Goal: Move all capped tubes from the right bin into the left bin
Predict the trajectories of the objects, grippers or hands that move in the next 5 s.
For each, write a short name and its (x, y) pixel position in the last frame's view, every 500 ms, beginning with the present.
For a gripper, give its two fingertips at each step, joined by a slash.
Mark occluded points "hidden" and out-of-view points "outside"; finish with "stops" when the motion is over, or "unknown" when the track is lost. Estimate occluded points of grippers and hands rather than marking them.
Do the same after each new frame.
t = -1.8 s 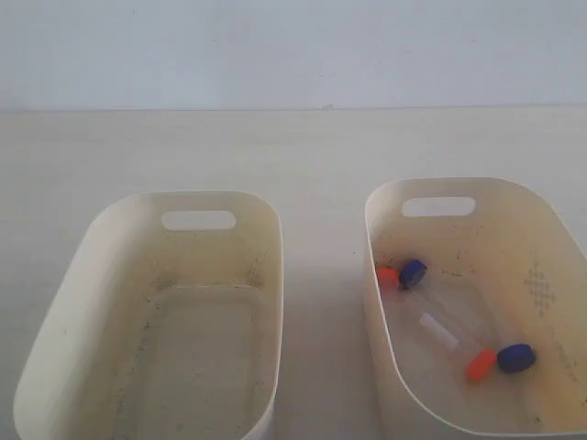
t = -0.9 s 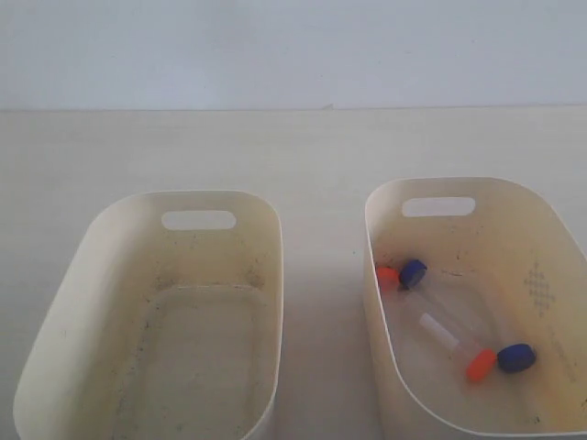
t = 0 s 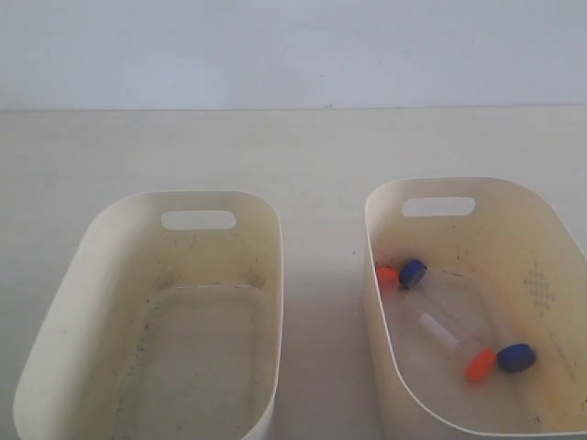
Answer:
robot's right gripper: outside outside outside outside (520, 197)/(520, 197) (522, 250)/(522, 250) (462, 273)/(462, 273) (446, 288)/(446, 288) (438, 292)/(439, 292) (457, 311)/(457, 311) (446, 310)/(446, 310)

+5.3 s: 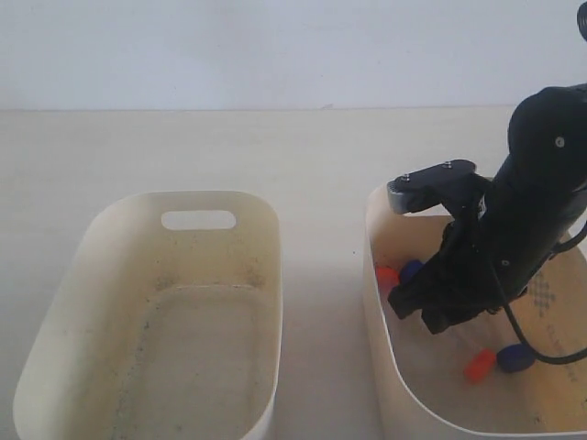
orange-capped clear tube: (447, 336) (447, 336) (447, 313) (402, 207) (188, 264) (184, 404) (167, 437) hidden hidden hidden hidden
robot's right gripper: (429, 324)/(460, 310) (424, 333)/(464, 314) (428, 350)/(453, 338) (362, 173)/(393, 166) (139, 254)/(184, 227) (409, 109)/(409, 109) (492, 244)/(492, 244) (458, 287)/(458, 287) (441, 279)/(441, 279) (447, 304)/(447, 303) (419, 316)/(466, 287)

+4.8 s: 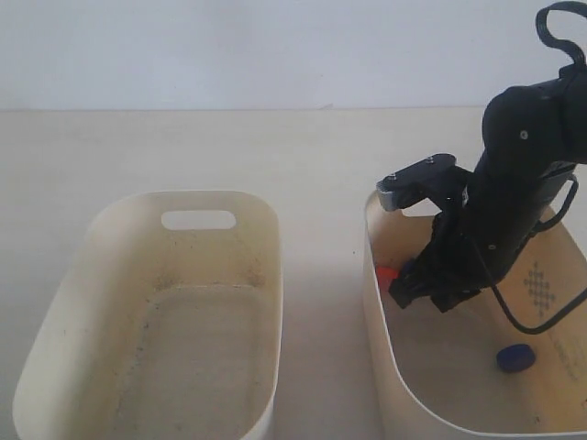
blue-capped clear tube: (444, 300) (444, 300) (445, 300) (445, 293) (361, 300) (222, 321) (194, 337) (177, 347) stops
orange-capped clear tube: (392, 310) (392, 310) (394, 309) (398, 336) (399, 355) stops
robot's right gripper: (438, 302)/(445, 298) (421, 314)/(470, 281) (413, 317)/(461, 285) (431, 324)/(454, 308) (430, 200)/(459, 186) (195, 250)/(237, 227) (390, 153)/(390, 153) (453, 274)/(454, 274) (433, 303)/(433, 303) (433, 325)/(434, 325) (440, 350)/(440, 350)

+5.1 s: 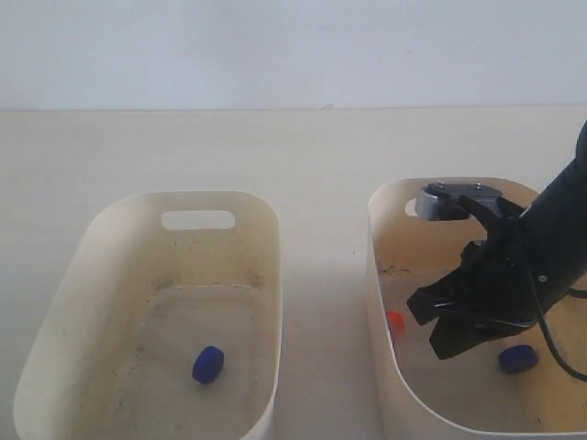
blue-capped clear tube: (177, 347) (177, 347) (177, 347) (177, 347) (177, 347) (177, 347) (177, 347) (177, 338) (175, 327) (168, 330) (168, 330)
orange-capped clear tube: (398, 356) (398, 356) (395, 354) (401, 353) (427, 335) (418, 261) (263, 297) (193, 359) (183, 424) stops
blue-capped clear tube: (504, 325) (504, 325) (502, 324) (501, 324) (498, 324) (488, 321) stops
cream bin with checkered logo: (484, 313) (484, 313) (480, 313) (479, 312) (477, 312) (471, 313) stops
robot's right gripper: (439, 348)/(439, 348) (409, 352)/(463, 342) (384, 348)/(446, 333) (388, 372)/(445, 362) (400, 367)/(427, 363) (387, 192)/(417, 189) (132, 194)/(171, 184) (150, 218)/(178, 210) (223, 267)/(253, 251) (451, 120)/(451, 120) (470, 225)/(471, 225)

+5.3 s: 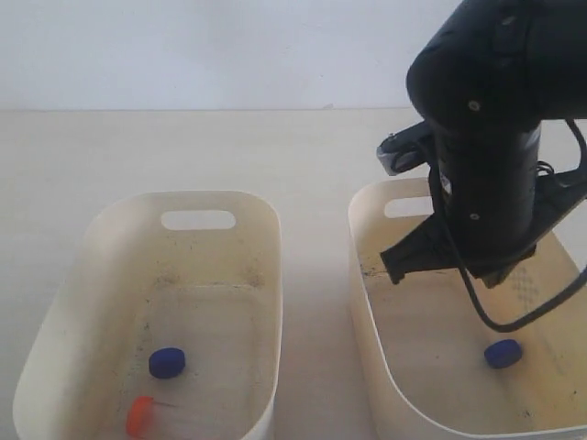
blue-capped clear tube: (168, 330) (168, 330) (168, 330) (168, 330) (168, 330) (168, 330) (168, 330) (168, 330) (168, 330) (150, 342) (137, 353)
blue-capped clear tube: (488, 321) (488, 321) (482, 319) (474, 316) (466, 314) (444, 322) (433, 327) (432, 270) (321, 158) (229, 252) (225, 360)
cream bin with checkered logo: (471, 313) (471, 313) (468, 312) (463, 312) (458, 312) stops
robot's right gripper: (490, 278)/(491, 277) (504, 325)/(504, 325) (478, 344)/(478, 344) (419, 365)/(509, 319) (391, 351)/(477, 310) (402, 365)/(463, 327) (417, 363)/(444, 347) (430, 340)/(460, 323) (321, 140)/(361, 138) (144, 213)/(207, 194) (216, 136)/(217, 136)

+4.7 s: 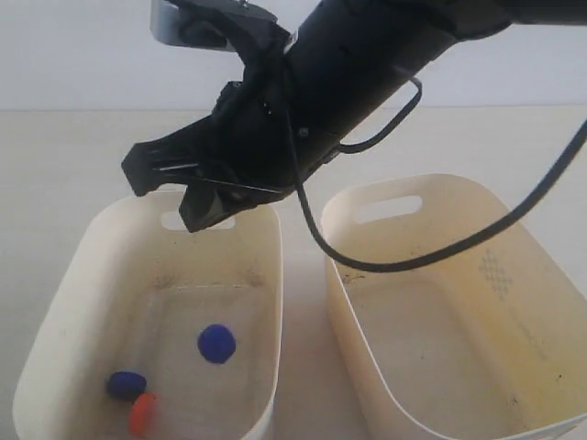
blue-capped clear tube: (216, 346) (227, 365) stops
robot's right gripper: (176, 222)/(187, 219) (226, 79)/(228, 78) (234, 51)/(236, 50) outside outside outside outside outside outside stops

